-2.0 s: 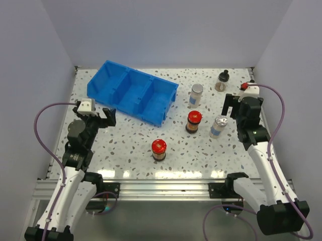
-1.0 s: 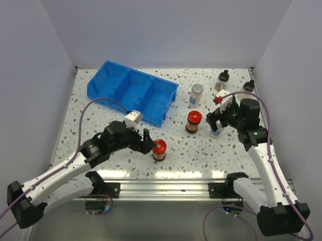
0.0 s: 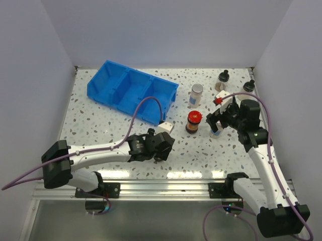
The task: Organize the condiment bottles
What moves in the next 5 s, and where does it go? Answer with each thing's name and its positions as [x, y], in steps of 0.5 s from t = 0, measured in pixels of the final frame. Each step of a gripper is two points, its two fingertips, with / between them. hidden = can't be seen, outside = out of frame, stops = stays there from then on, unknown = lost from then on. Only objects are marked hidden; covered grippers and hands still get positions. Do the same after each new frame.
red-lidded sauce jar: [159, 150] [149, 132] [126, 81] [111, 72] [112, 74] [112, 76] hidden [112, 76] stops
red-lidded sauce jar: [194, 122] [194, 122] [194, 122] [194, 122] [194, 122] [194, 122] [194, 122] [194, 122] [194, 122] [193, 122] [185, 124]
robot's left gripper: [154, 145]/[167, 151] [143, 127]/[155, 131] [113, 76]/[126, 74] [102, 67]/[114, 64] [106, 76]/[117, 73] [103, 72]/[118, 69] [120, 68]/[138, 70] [168, 112]/[181, 121] [185, 120]/[199, 129] [189, 115]/[203, 124] [185, 117]/[195, 124]
robot's right gripper: [206, 120]/[221, 107] [207, 120]/[221, 107] [207, 120]/[221, 107] [207, 120]/[221, 107] [207, 120]/[221, 107] [207, 120]/[221, 107] [207, 121]/[221, 108] [212, 118]/[228, 109] stops

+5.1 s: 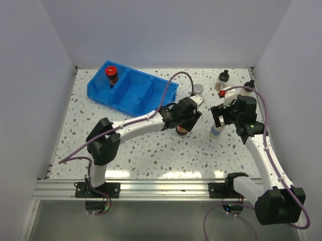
red-lidded sauce jar: [184, 124] [127, 83] [100, 79] [100, 80] [103, 86] [104, 89] stops
robot's left gripper: [182, 117]/[192, 124] [123, 77]/[136, 79] [93, 75]/[106, 73] [92, 75]/[105, 72] [96, 81]/[108, 79] [98, 84]/[109, 82] [96, 81]/[110, 78] [87, 79]/[104, 76] [87, 102]/[106, 99] [91, 107]/[109, 105] [91, 107]/[109, 105]
robot's right gripper: [214, 117]/[231, 109] [214, 117]/[231, 108] [214, 117]/[231, 108] [214, 117]/[231, 108] [214, 117]/[231, 108] [214, 117]/[231, 108] [214, 117]/[231, 108] [211, 118]/[227, 107] [202, 113]/[214, 102] [195, 99]/[209, 92] [191, 94]/[206, 90]

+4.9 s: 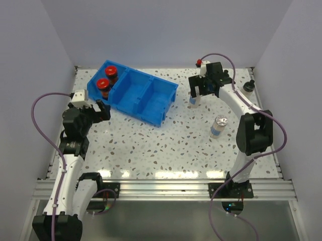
silver-lidded shaker with blue label: [196, 96] [196, 96] [190, 85] [164, 72] [162, 93] stops
silver-lidded shaker with blue label: [218, 127] [218, 127] [218, 127] [218, 127] [218, 127] [218, 127] [218, 127] [218, 127] [218, 127] [209, 121] [183, 107]
robot's right gripper: [191, 94]/[207, 90] [192, 93]/[201, 90] [185, 82]/[195, 77] [162, 73]/[170, 65] [159, 92]/[166, 86] [158, 91]/[168, 80] [186, 99]/[198, 84] [220, 119]/[235, 110] [214, 127]/[228, 119] [211, 127]/[219, 121] [182, 112]/[186, 102]

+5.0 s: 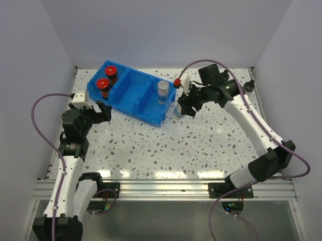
silver-lidded shaker with blue label: [183, 106] [159, 100] [158, 104] stops
black-capped bottle of brown spice: [222, 81] [222, 81] [222, 81] [222, 81] [222, 81] [222, 81] [222, 81] [222, 81] [216, 86] [196, 92] [157, 89]
robot's right gripper: [182, 112]/[186, 102] [159, 103]/[162, 93] [157, 107]/[161, 97] [156, 108]/[162, 95] [166, 97]/[175, 82] [208, 83]/[223, 79] [215, 81]/[231, 83] [215, 75]/[230, 78] [215, 78]/[226, 80] [189, 90]/[198, 83] [151, 95]/[157, 84]

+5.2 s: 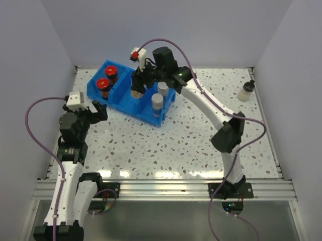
black-capped bottle of white powder: [246, 91] [246, 91] [246, 91] [246, 91] [246, 91] hidden hidden [246, 91] [241, 96] [220, 108] [197, 118]
robot's left gripper: [86, 106]/[105, 104] [84, 106]/[103, 104] [84, 107]/[103, 105] [84, 107]/[103, 105] [84, 107]/[103, 104] [86, 106]/[105, 105] [88, 106]/[106, 105] [88, 106]/[106, 105] [88, 106]/[107, 105] [111, 105]/[126, 112] [129, 115]/[140, 126]
robot's right gripper: [133, 88]/[139, 77] [123, 86]/[131, 78] [126, 88]/[133, 80] [125, 90]/[135, 78] [127, 84]/[137, 69] [203, 95]/[218, 86] [233, 98]/[250, 100] [239, 86]/[255, 90] [240, 87]/[251, 90] [218, 104]/[227, 101] [181, 133]/[183, 123]

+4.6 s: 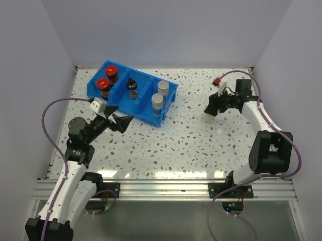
black-capped bottle of white powder: [211, 111] [192, 120] [175, 123] [152, 112] [129, 100] hidden hidden [130, 99] stops
robot's left gripper: [119, 106]/[133, 116] [134, 118]/[145, 130] [149, 130]/[161, 140] [114, 107]/[134, 115] [91, 118]/[113, 119] [90, 118]/[112, 119] [90, 118]/[112, 119] [90, 118]/[112, 120] [96, 118]/[117, 120] [91, 112]/[111, 112] [92, 112]/[111, 112]
robot's right gripper: [205, 111]/[212, 105] [178, 133]/[179, 123] [171, 126]/[174, 118] [146, 111]/[150, 102] [117, 97]/[124, 89] [122, 97]/[130, 89] [121, 104]/[131, 93] [123, 94]/[134, 79] [195, 97]/[212, 86] [223, 112]/[243, 110] [235, 110]/[256, 115]

